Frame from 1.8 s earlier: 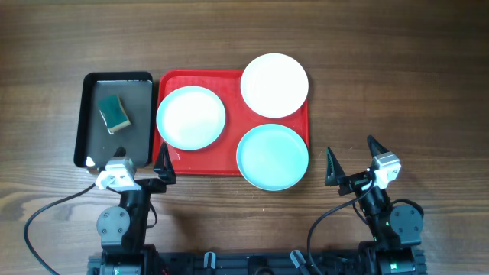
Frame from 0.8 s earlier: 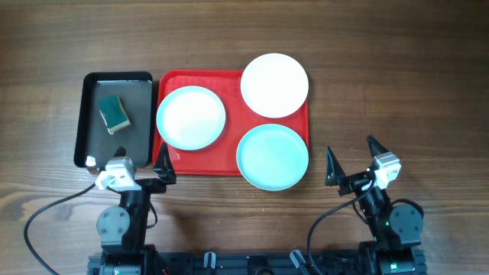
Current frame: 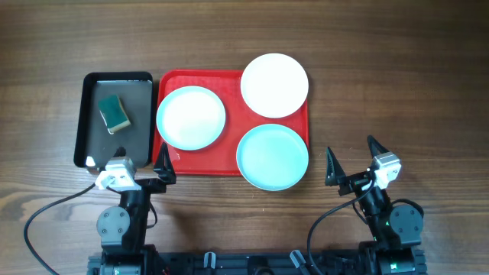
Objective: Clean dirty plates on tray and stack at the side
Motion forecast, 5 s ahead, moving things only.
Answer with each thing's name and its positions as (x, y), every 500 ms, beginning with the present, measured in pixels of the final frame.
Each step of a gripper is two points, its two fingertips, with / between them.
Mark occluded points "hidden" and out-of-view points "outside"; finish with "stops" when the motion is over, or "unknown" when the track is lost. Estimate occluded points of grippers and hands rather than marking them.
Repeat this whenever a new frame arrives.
robot's left gripper: (125, 147)/(162, 144) (125, 147)/(163, 144) (109, 135)/(152, 128) (116, 111)/(158, 99) (136, 107)/(167, 96) (72, 116)/(105, 90) (71, 118)/(104, 94) (75, 117)/(105, 98) (91, 109)/(108, 98) (107, 110)/(119, 103) (110, 115)/(121, 109)
robot's right gripper: (328, 148)/(367, 136) (325, 149)/(364, 134) (320, 125)/(357, 105) (309, 83)/(342, 81) (273, 85)/(305, 78) (224, 91)/(258, 84) (218, 105)/(229, 103) (223, 115)/(229, 115) (223, 115)/(223, 115) stops

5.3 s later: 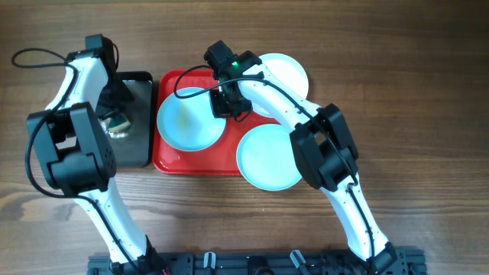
green and yellow sponge: (117, 121) (120, 118) (145, 126) (169, 134) (194, 142) (173, 125) (188, 124) (191, 127) (194, 128) (197, 128) (199, 142)
light blue plate: (191, 119) (192, 120) (192, 122) (192, 125) (193, 128) (189, 118) (193, 122) (198, 131) (197, 134) (193, 132) (193, 133)
robot's left gripper: (116, 115)/(117, 115) (118, 110)/(119, 110) (160, 104)/(160, 104) (178, 120)/(179, 120) (194, 142)/(194, 142) (170, 119)/(170, 119) (191, 114)/(191, 114) (193, 126)/(194, 126) (173, 133)/(173, 133) (197, 125)/(197, 125) (199, 139)/(199, 139)
robot's right gripper: (224, 115)/(224, 115) (225, 116)/(225, 116) (222, 115)/(223, 114) (223, 116)/(223, 116) (223, 117)/(223, 117) (221, 119)/(222, 119) (225, 122)/(225, 122) (231, 124)/(231, 124) (228, 122)/(229, 122) (225, 127)/(226, 127) (225, 127)/(225, 127)

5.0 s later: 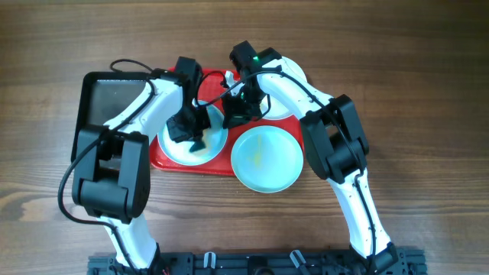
green and yellow sponge: (199, 142) (181, 128) (208, 137) (184, 118) (165, 104) (163, 104) (160, 104) (145, 108) (129, 113) stops
light blue plate: (193, 133) (193, 128) (195, 130) (196, 131) (197, 131) (200, 127) (202, 124) (207, 107) (212, 90) (212, 86) (194, 143)
robot's left gripper: (199, 139)/(199, 139) (179, 120)/(179, 120) (209, 133)/(209, 133) (169, 122)/(169, 122) (162, 95)/(162, 95) (161, 95)/(161, 95) (158, 95)/(158, 95) (125, 103)/(125, 103) (121, 105)/(121, 105) stops
robot's right gripper: (225, 127)/(225, 127) (227, 126)/(227, 126) (227, 126)/(227, 126) (228, 126)/(228, 126) (220, 126)/(234, 126) (224, 128)/(224, 128) (237, 116)/(237, 116) (248, 89)/(248, 89) (233, 82)/(233, 82) (228, 81)/(228, 81) (213, 118)/(213, 117)

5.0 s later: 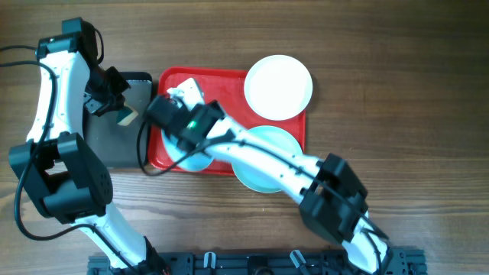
green and yellow sponge: (126, 115) (141, 114) (155, 113) (159, 113) (159, 111) (152, 104) (142, 95) stops
light blue plate: (189, 144) (265, 124) (340, 104) (357, 113) (353, 120) stops
teal plate: (267, 159) (267, 159) (267, 159) (267, 159) (267, 159) (267, 159) (267, 159) (266, 159) (254, 159) (222, 141) (204, 132)
robot's left gripper: (122, 107)/(122, 107) (144, 105)/(144, 105) (157, 105)/(157, 104) (157, 105)/(157, 104) (157, 104)/(157, 104) (136, 81)/(136, 81) stops
robot's right gripper: (213, 116)/(213, 116) (272, 79)/(273, 79) (390, 95)/(390, 96) (385, 133)/(387, 135) (362, 115)/(380, 128) (313, 137)/(328, 142) (296, 160)/(307, 163) (298, 166)/(306, 168) (293, 169)/(293, 169) (253, 137)/(254, 137) (235, 120)/(236, 120)

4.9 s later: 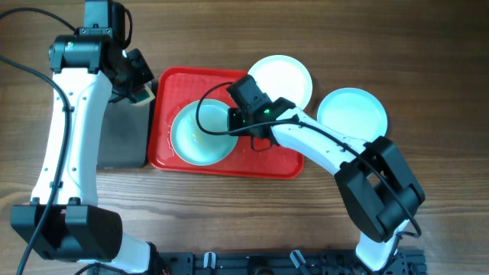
green and yellow sponge: (142, 95) (142, 95) (162, 104) (177, 118) (195, 133) (202, 140) (189, 136) (209, 138) (198, 136) (209, 150) (222, 135)
robot's left gripper: (136, 84)/(136, 84) (137, 84)/(137, 84) (159, 95)/(159, 95) (173, 108)/(174, 108) (189, 126)/(189, 126) (207, 135)/(207, 135) (178, 128)/(178, 128) (215, 138)/(215, 138) (192, 122)/(192, 122) (210, 147)/(210, 147) (225, 131)/(226, 131)
robot's right gripper: (238, 123)/(238, 123) (232, 123)/(244, 122) (232, 122)/(239, 120) (237, 121)/(237, 121) (239, 121)/(239, 121) (239, 122)/(240, 122) (236, 127)/(236, 127) (238, 130)/(238, 130) (237, 130)/(238, 130) (237, 133)/(237, 133) (236, 135)/(236, 135)

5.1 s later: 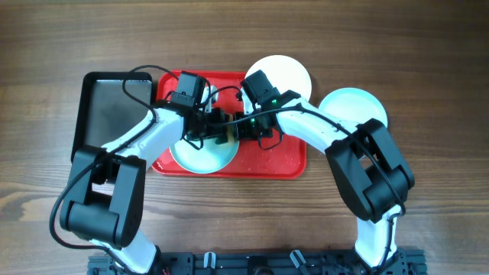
green and yellow sponge: (225, 131) (179, 150) (212, 144) (185, 127) (162, 103) (163, 109) stops
teal plate: (204, 141) (200, 142) (201, 144) (203, 142) (211, 137) (226, 116) (246, 101) (248, 104) (242, 139) (343, 76) (365, 103)
robot's left gripper: (223, 129)/(223, 129) (173, 146)/(174, 146) (210, 140)/(210, 140) (173, 129)/(173, 129) (157, 93)/(158, 93) (159, 99)/(159, 99) stops
robot's right gripper: (236, 135)/(236, 135) (233, 137)/(233, 137) (234, 138)/(234, 138) (234, 138)/(235, 138) (246, 131)/(246, 131) (263, 110)/(263, 110) (276, 100)/(276, 100) (277, 101)/(277, 101) (252, 131)/(253, 131) (388, 88)/(388, 88) (394, 123)/(394, 123)

